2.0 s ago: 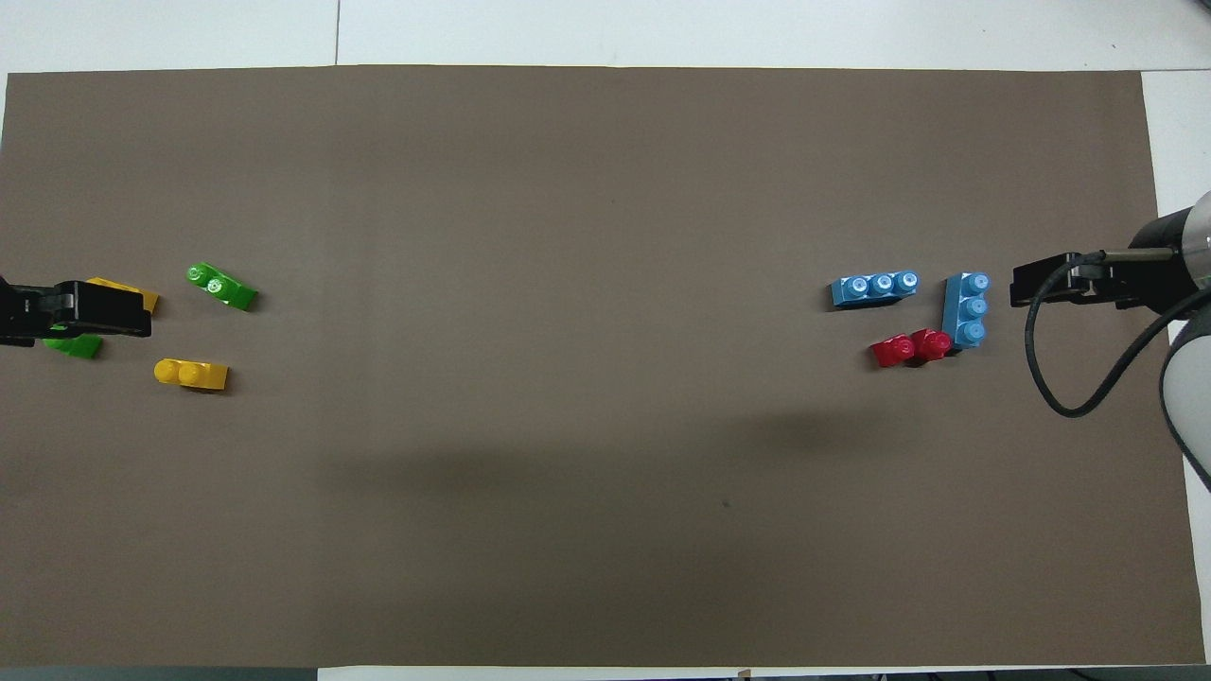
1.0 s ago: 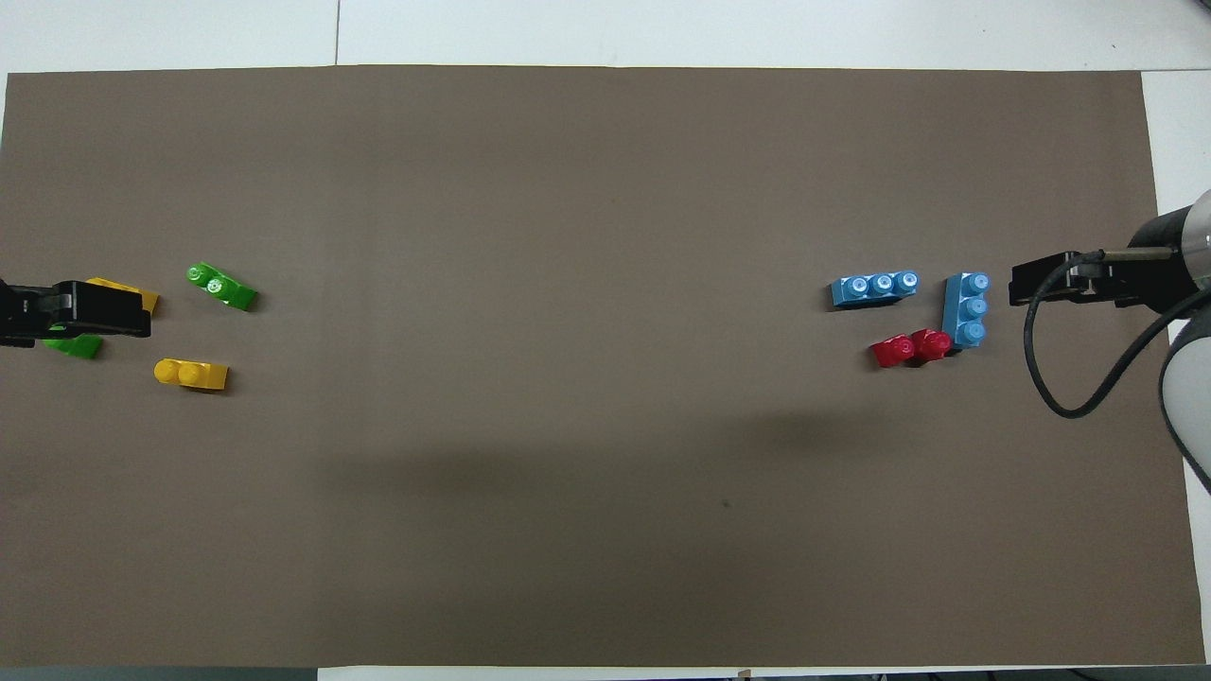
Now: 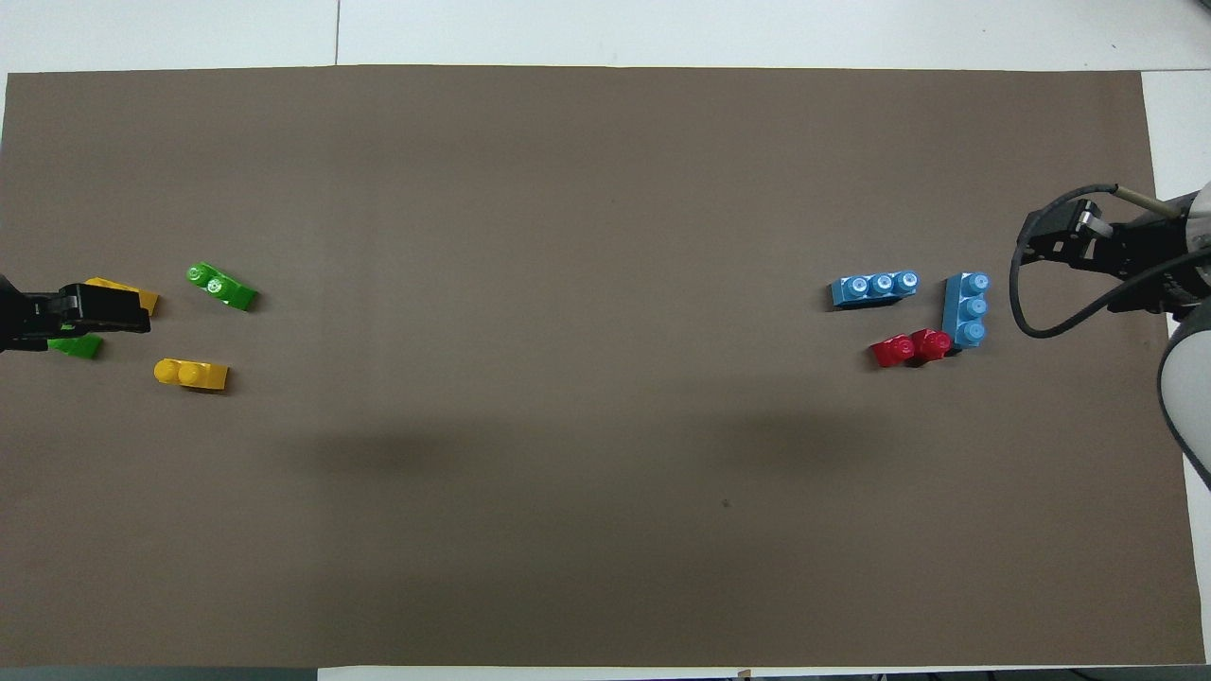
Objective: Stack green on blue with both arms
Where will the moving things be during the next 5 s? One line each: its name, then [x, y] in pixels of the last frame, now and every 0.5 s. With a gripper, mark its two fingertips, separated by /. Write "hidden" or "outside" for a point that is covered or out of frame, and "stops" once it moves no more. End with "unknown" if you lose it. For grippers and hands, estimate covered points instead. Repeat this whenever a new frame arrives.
robot's left gripper: [135, 319]/[39, 337] [149, 302]/[64, 335] [163, 277]/[99, 328] [182, 252]/[134, 311] [196, 226]/[153, 282] [204, 231]/[166, 287] [212, 242]/[180, 299] [218, 248]/[189, 305] [217, 260]/[199, 295] [213, 266]/[203, 287] [212, 261]/[201, 282]
robot's right gripper: [1113, 297]/[1023, 253] [1048, 275]/[998, 197] [986, 266]/[956, 186] [945, 272]/[921, 199] [945, 278]/[922, 208] [943, 281]/[922, 212] [923, 290]/[907, 224] [918, 304]/[906, 240] [912, 313]/[902, 249] [903, 310]/[895, 246] [898, 306]/[891, 247]

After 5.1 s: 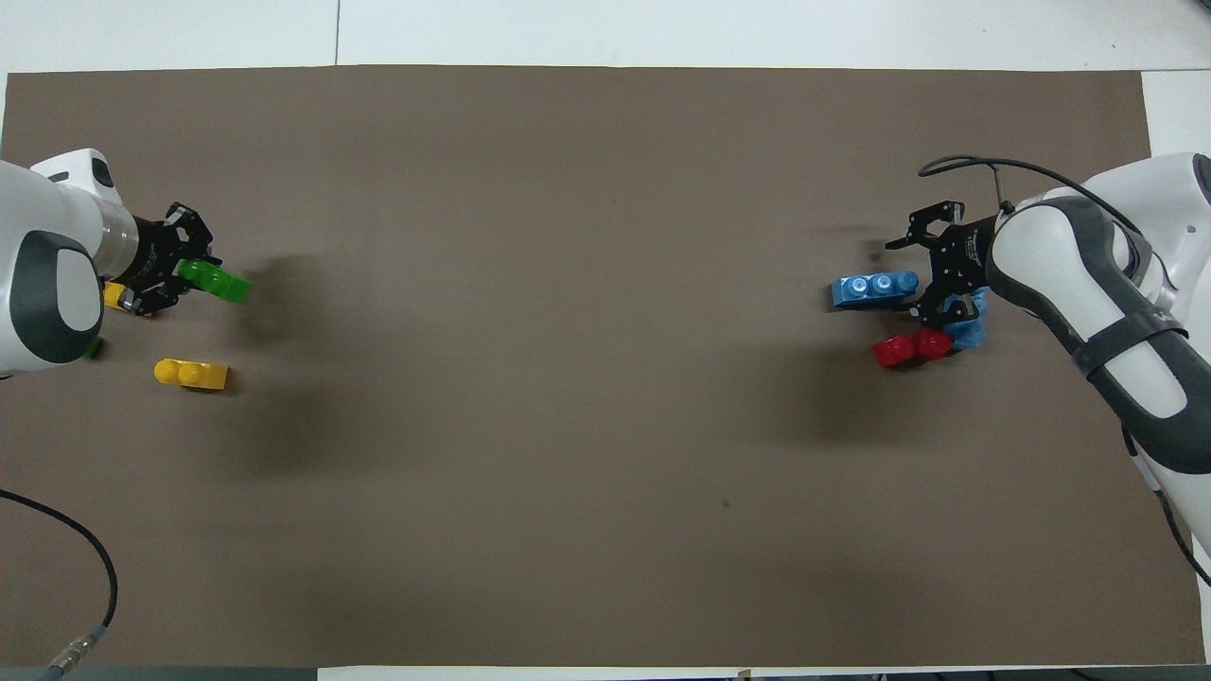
green brick: [214, 280] [219, 279] [237, 276] [291, 281] [375, 293] [429, 313] [486, 349] [520, 370] [548, 375] [556, 371] [562, 368]
blue brick: [874, 289] [873, 285] [873, 278] [808, 270] [690, 288] [605, 330] [580, 355] stops
robot's left gripper: [210, 259]/[199, 281] [218, 256]/[205, 278] [236, 258]/[224, 284] [313, 264]/[307, 291] [370, 278]/[367, 307] [407, 293]/[405, 322] [465, 328]/[465, 356] [508, 352]/[507, 380] [533, 353]/[533, 379] [539, 349]/[538, 375] [548, 345]/[546, 370]
robot's right gripper: [897, 305]/[890, 247] [888, 291]/[883, 268] [888, 279]/[884, 255] [822, 260]/[817, 233] [694, 298]/[690, 271] [612, 341]/[612, 315] [598, 367]/[598, 342] stops

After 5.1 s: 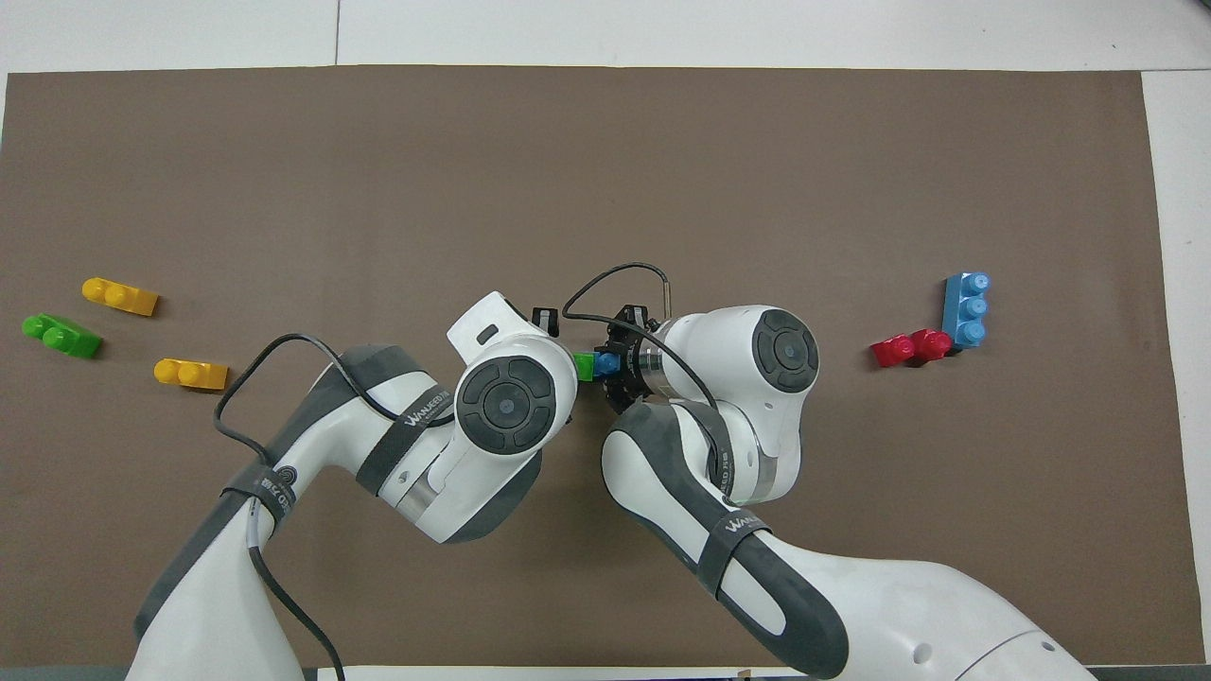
robot's left gripper: [549, 346]/[548, 371] [549, 346]/[547, 371] [550, 346]/[548, 370] [546, 329]/[539, 395] [511, 310]/[507, 383] [450, 286]/[448, 363] [396, 269]/[388, 348] [301, 261]/[280, 345] [202, 270]/[156, 352] [138, 275]/[62, 341] [130, 300]/[28, 328]
robot's right gripper: [600, 375]/[600, 351] [600, 375]/[600, 351] [600, 375]/[600, 351] [600, 375]/[600, 351] [607, 388]/[608, 341] [648, 359]/[652, 305] [759, 335]/[744, 280] [903, 318]/[849, 260] [1018, 310]/[932, 280] [1117, 301]/[1019, 300] [1129, 297]/[1029, 297]

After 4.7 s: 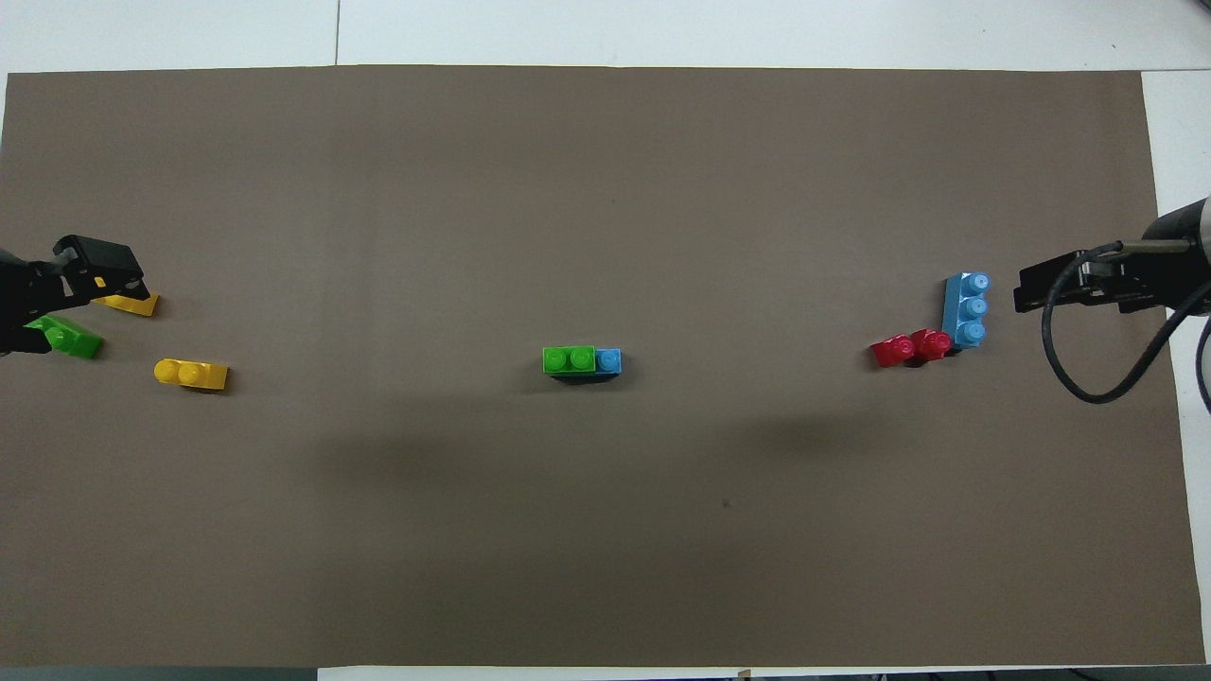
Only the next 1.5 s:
robot's left gripper: [131, 289]/[39, 337] [124, 302]/[19, 324] [128, 300]/[22, 313] [130, 299]/[25, 313]

